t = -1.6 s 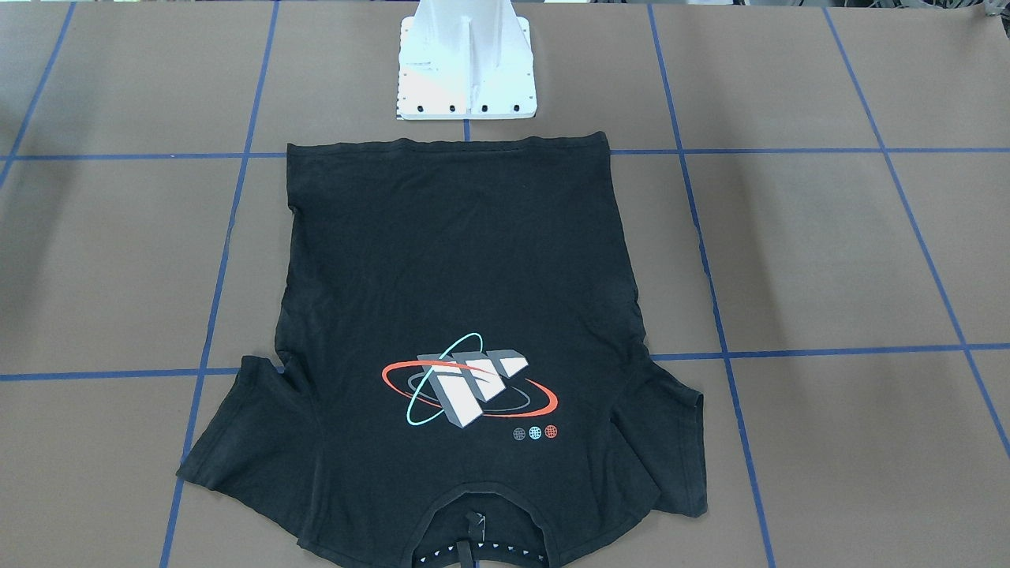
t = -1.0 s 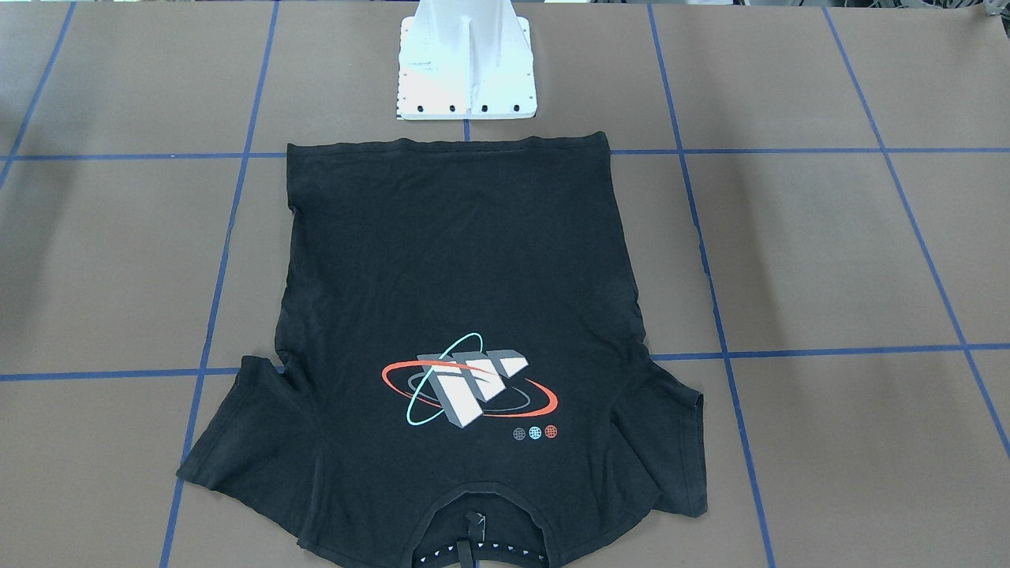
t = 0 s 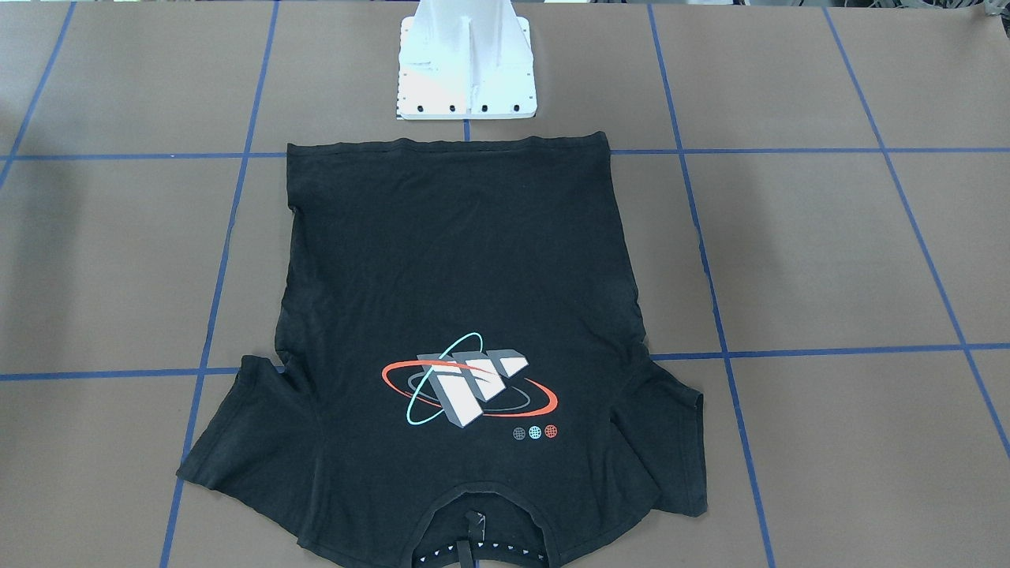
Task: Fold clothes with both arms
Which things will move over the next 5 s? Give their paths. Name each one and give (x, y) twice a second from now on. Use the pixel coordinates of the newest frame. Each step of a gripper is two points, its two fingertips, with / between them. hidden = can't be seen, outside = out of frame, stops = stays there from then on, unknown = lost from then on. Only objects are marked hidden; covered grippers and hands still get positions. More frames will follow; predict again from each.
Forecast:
robot's left gripper: outside outside/(999, 318) outside/(942, 349) (975, 389)/(909, 372) (963, 391)/(898, 374) stops
robot's right gripper: outside outside (81, 388)/(8, 419) (158, 425)/(90, 455) (198, 445)/(137, 473) (212, 460)/(152, 487) (213, 459)/(160, 482) (210, 459)/(162, 480) (208, 461)/(166, 479) stops

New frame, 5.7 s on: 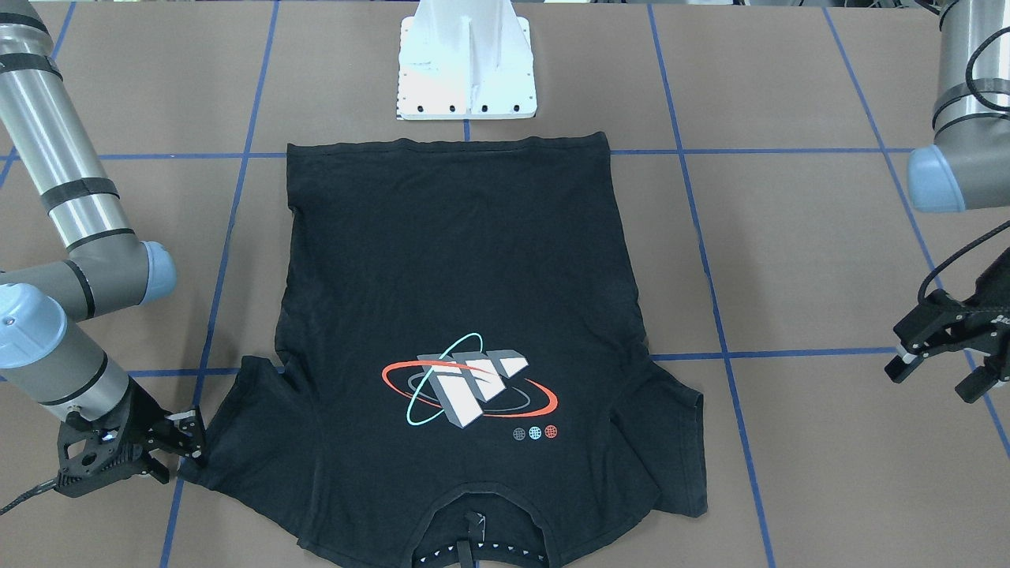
robot's right gripper: (202, 464)/(170, 477) (198, 466)/(175, 476) (188, 471)/(187, 471) (190, 471)/(190, 471) (208, 461)/(207, 462) (291, 448)/(290, 449) (382, 457)/(381, 457) (404, 464)/(403, 464) (416, 459)/(395, 463) (373, 457)/(307, 472) (318, 441)/(258, 459)

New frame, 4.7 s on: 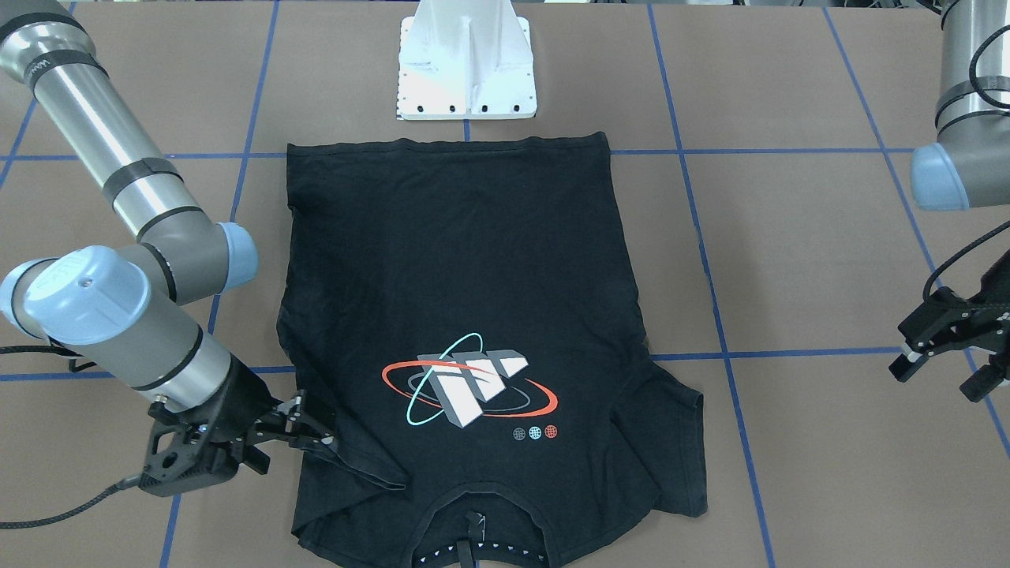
robot's right gripper: (337, 451)/(274, 467) (317, 434)/(259, 451) (323, 432)/(269, 444) (326, 432)/(274, 442) (324, 432)/(279, 441) (316, 437)/(286, 443) (314, 440)/(289, 444) (305, 442)/(304, 442) (320, 436)/(319, 436) (355, 407)/(354, 408) (385, 374)/(384, 374)

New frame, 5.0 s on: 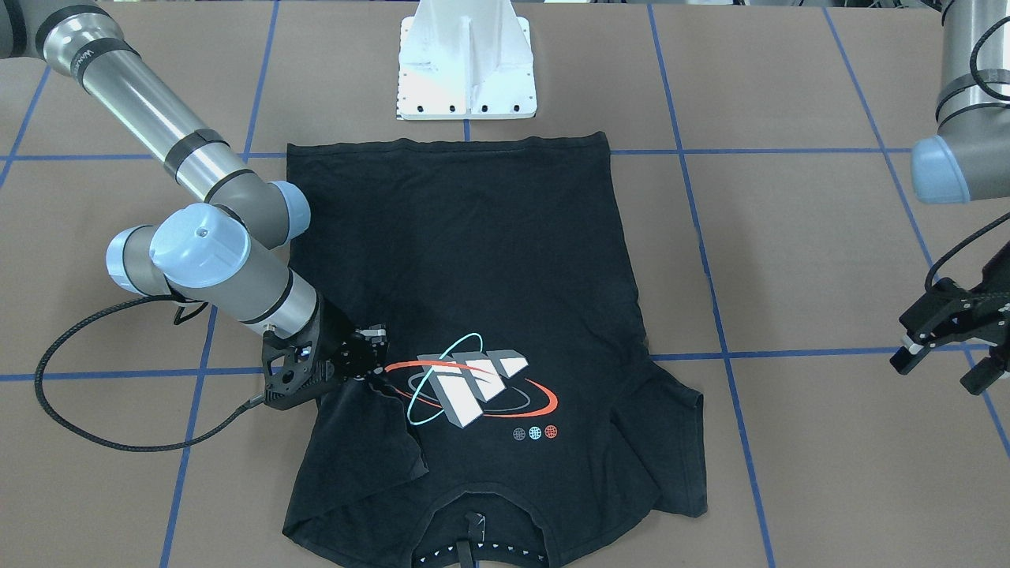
robot's left gripper: (964, 387)/(898, 368) (964, 387)/(898, 369) (940, 410)/(877, 391) (856, 472)/(795, 461) (758, 510)/(699, 503) (736, 512)/(683, 509) (720, 503)/(676, 500) (716, 504)/(679, 502) (708, 504)/(679, 502) (700, 505)/(684, 504) (691, 505)/(691, 505)
robot's right gripper: (386, 373)/(383, 374) (399, 360)/(363, 376) (384, 356)/(327, 380) (374, 339)/(310, 358) (364, 335)/(297, 353) (355, 341)/(287, 358) stops

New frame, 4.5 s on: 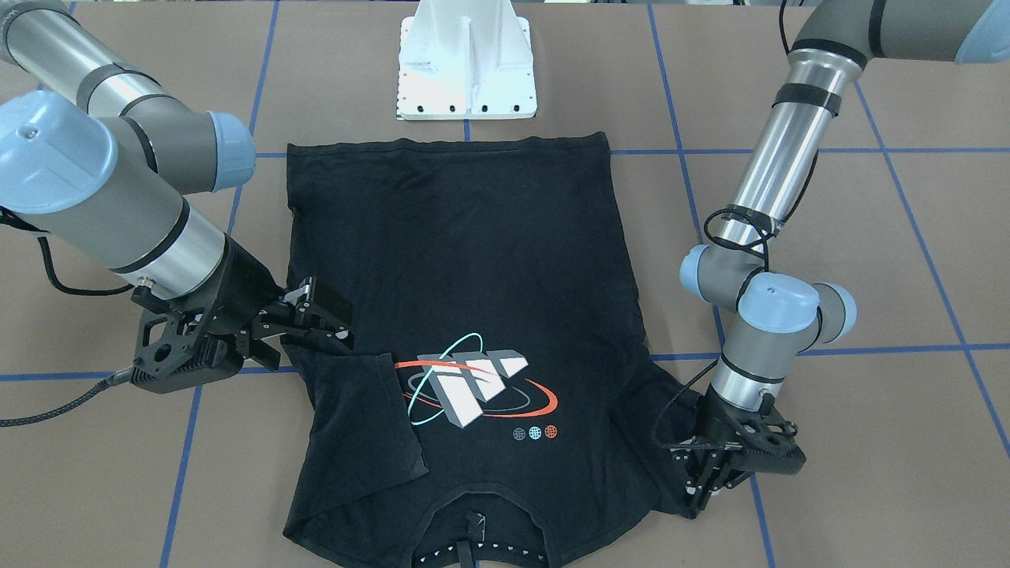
robot's left gripper: (702, 505)/(682, 503) (692, 505)/(691, 505) (691, 508)/(691, 508) (682, 506)/(682, 506) (634, 473)/(634, 473) (562, 449)/(562, 449) (537, 468)/(537, 468) (544, 474)/(533, 474) (568, 471)/(509, 470) (600, 409)/(548, 400) (652, 303)/(608, 291)
robot's right gripper: (350, 346)/(282, 363) (349, 346)/(282, 363) (349, 346)/(281, 363) (347, 346)/(280, 363) (342, 348)/(275, 364) (334, 350)/(267, 366) (322, 356)/(254, 371) (319, 357)/(251, 372) (318, 357)/(251, 372) (316, 344)/(252, 356) (274, 292)/(218, 300)

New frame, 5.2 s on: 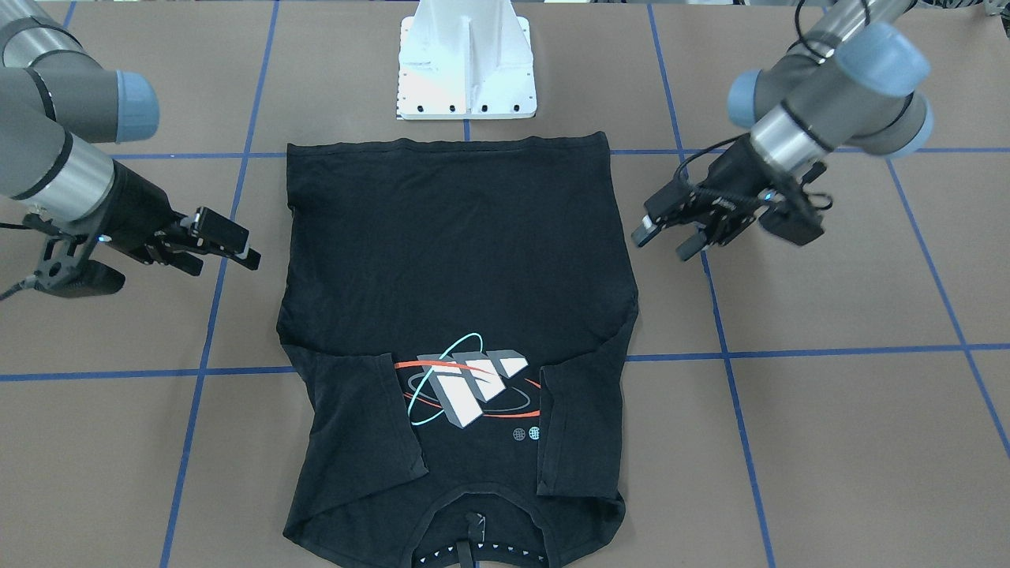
robot's left gripper: (674, 261)/(633, 247) (666, 190)/(634, 178) (636, 169)/(606, 158) (638, 153)/(608, 140) stops
robot's right gripper: (259, 265)/(206, 271) (244, 204)/(199, 212) (281, 173)/(239, 179) (319, 154)/(277, 160) (317, 148)/(275, 153) (320, 149)/(281, 154) (319, 150)/(286, 154) (311, 152)/(297, 153) (308, 151)/(294, 152) stops

